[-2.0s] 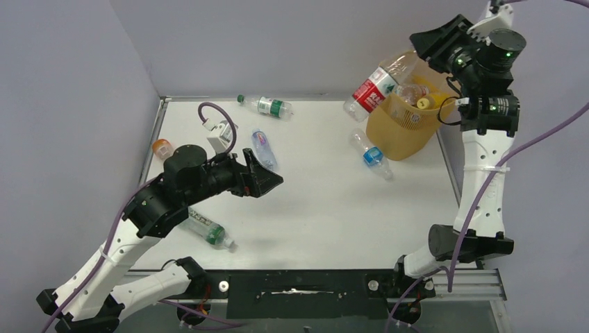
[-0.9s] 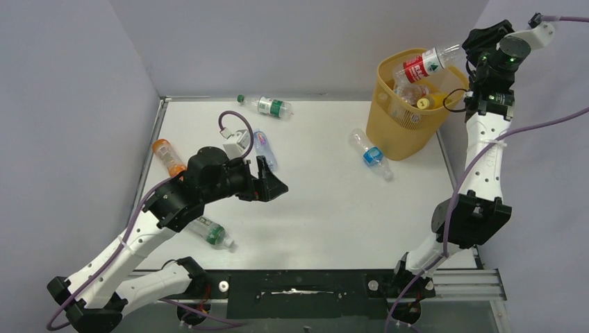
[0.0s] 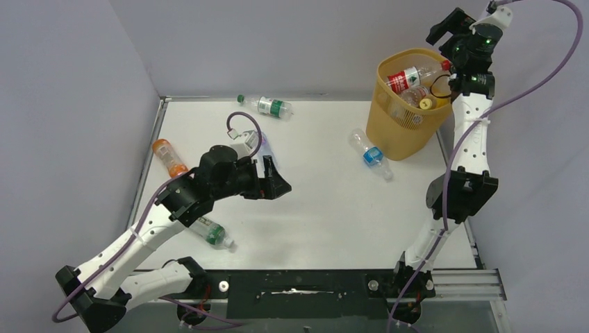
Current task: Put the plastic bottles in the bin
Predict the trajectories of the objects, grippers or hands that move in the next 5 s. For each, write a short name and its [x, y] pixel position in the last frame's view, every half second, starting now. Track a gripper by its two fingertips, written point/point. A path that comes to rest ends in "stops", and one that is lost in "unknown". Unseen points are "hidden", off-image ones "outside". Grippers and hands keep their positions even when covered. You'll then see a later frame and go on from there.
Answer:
clear bottle with purple label: [264, 150] [264, 150] [264, 150] [264, 150] [266, 151] [277, 154] [308, 160] [321, 170] [322, 169] [319, 164] [369, 101]
robot's left gripper: [270, 186]/[290, 187] [249, 170]/[271, 165] [248, 159]/[270, 153] [253, 162]/[274, 157] [262, 164]/[273, 162] [274, 171]/[284, 170] [300, 183]/[308, 185] [311, 192]/[318, 195] [313, 191]/[320, 195] [306, 187]/[320, 193] [270, 165]/[290, 173]
robot's right gripper: [432, 27]/[456, 42] [381, 52]/[410, 58] [342, 121]/[367, 124] [341, 140]/[364, 142] [339, 147]/[363, 148] [336, 147]/[358, 149] [327, 136]/[347, 139] [325, 129]/[343, 134] [327, 132]/[334, 134] [325, 128]/[331, 129] [399, 58]/[405, 61]

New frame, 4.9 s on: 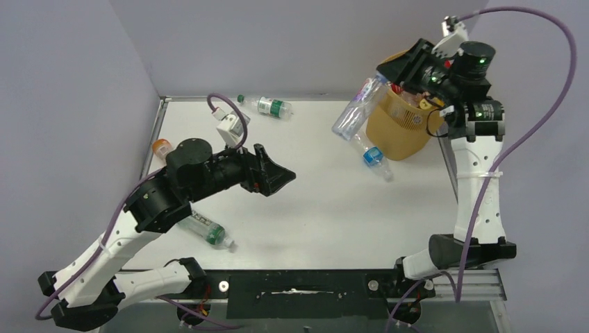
clear bottle with purple label: [360, 106] [428, 73] [429, 78] [424, 80] [419, 82] stops
clear bottle with green-white label and green cap: [266, 106] [266, 106] [266, 106] [266, 106] [266, 106] [266, 106] [266, 106] [266, 106] [266, 106] [262, 111] [258, 122]
robot's left gripper: [275, 165]/[294, 173] [264, 176]/[285, 182] [265, 172]/[288, 176] [269, 146]/[291, 145] [272, 141]/[294, 137] [273, 120]/[294, 115] [273, 100]/[292, 96] [268, 87]/[286, 86] [266, 93]/[284, 94] [264, 106]/[281, 109] [243, 134]/[262, 134]
robot's right gripper: [381, 67]/[387, 70] [464, 40]/[468, 46] [460, 54]/[463, 60] [456, 57]/[460, 63] [456, 47]/[457, 48] [429, 43]/[446, 58] [359, 91]/[384, 92] [350, 134]/[374, 135] [343, 145]/[367, 144] [335, 149]/[358, 148] [334, 154]/[356, 152]

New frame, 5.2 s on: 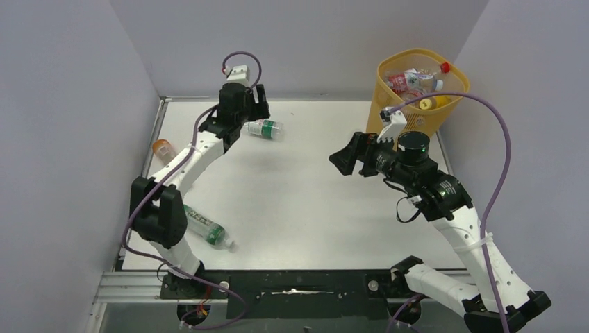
clear bottle with green-white label and green cap: [257, 128] [252, 130] [244, 142] [224, 160] [200, 169] [197, 167] [205, 166] [217, 162] [229, 155] [264, 147] [274, 169]
robot's left gripper: [247, 107]/[267, 105] [267, 114]/[285, 111] [266, 124]/[283, 121] [264, 149]/[282, 147] [231, 142]/[251, 137] [183, 146]/[204, 136] [189, 159]/[208, 150] [204, 166]/[224, 159] [223, 164]/[232, 162] [265, 158]/[275, 158] [274, 179]/[282, 180]
robot's right gripper: [331, 156]/[354, 154] [333, 161]/[356, 159] [332, 163]/[356, 161] [332, 168]/[355, 166] [324, 177]/[347, 175] [310, 188]/[333, 183] [306, 189]/[329, 184] [303, 188]/[326, 183] [301, 188]/[325, 183] [291, 172]/[316, 168] [299, 132]/[322, 132]

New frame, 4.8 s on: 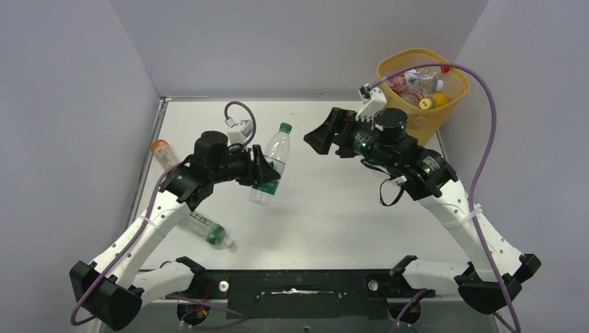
clear bottle with green-white label and green cap: [271, 166] [280, 176] [286, 177] [293, 169] [300, 161] [341, 123] [395, 88] [426, 83] [429, 84] [430, 83] [421, 83]
robot's left gripper: [270, 175]/[279, 176] [279, 182]/[287, 183] [285, 183]/[293, 185] [286, 183]/[294, 185] [282, 179]/[298, 183] [272, 171]/[291, 175] [265, 176]/[284, 180] [265, 182]/[285, 186] stops
robot's right gripper: [305, 137]/[328, 138] [290, 136]/[313, 137] [291, 136]/[307, 136] [295, 135]/[303, 135] [306, 126]/[313, 127] [363, 81]/[370, 84] [441, 49]/[451, 54] [477, 51]/[487, 58] [480, 54]/[489, 61] [477, 53]/[486, 60] [459, 56]/[467, 62]

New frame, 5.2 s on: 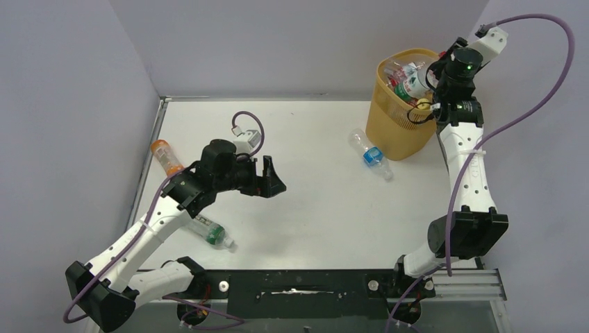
orange bottle: [170, 162] [170, 162] [170, 162] [170, 162] [170, 162] [170, 161] [173, 158] [183, 150] [251, 136] [303, 140] [325, 149]
robot's left gripper: [265, 183]/[285, 187] [265, 183]/[285, 187] [250, 179]/[273, 179] [195, 180]/[221, 169] [154, 183]/[177, 166] [150, 181]/[172, 166] [165, 181]/[184, 169] [176, 173]/[189, 166] [243, 154]/[257, 152] [295, 163]/[307, 163] [315, 175]/[326, 177]
robot's right gripper: [448, 58]/[456, 63] [426, 64]/[444, 74] [434, 48]/[464, 63] [392, 77]/[424, 86] [347, 129]/[374, 129] [333, 139]/[360, 138] [327, 139]/[354, 137] [329, 142]/[356, 140] [328, 144]/[355, 142] [325, 135]/[349, 136] [322, 122]/[347, 125]

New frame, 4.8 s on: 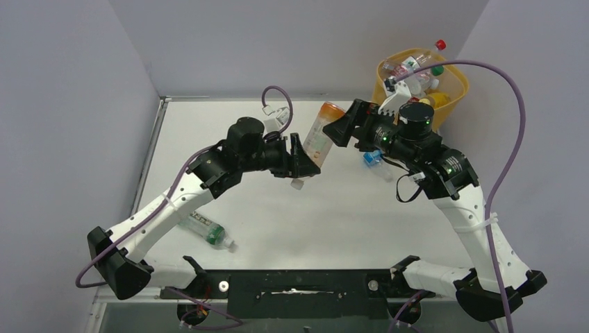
clear bottle with green-white label and green cap: [417, 83] [417, 83] [417, 83] [417, 83] [417, 83] [414, 84] [410, 86] [406, 84] [401, 82] stops
orange bottle: [318, 143] [340, 148] [377, 116] [418, 87] [477, 72] [468, 68] [458, 64] [451, 62] [443, 64] [438, 74] [437, 73]
robot's left gripper: [307, 170]/[319, 170] [318, 179]/[329, 181] [302, 156]/[321, 159] [262, 148]/[283, 149] [259, 161]/[280, 163] stops
robot's right gripper: [324, 128]/[348, 130] [326, 118]/[340, 120] [348, 94]/[365, 97] [442, 41]/[465, 51] [529, 29]/[554, 49] [494, 44]/[514, 57] [483, 51]/[502, 64] [477, 51]/[495, 62] [463, 47]/[483, 56] [448, 45]/[468, 51] [454, 46]/[474, 53]

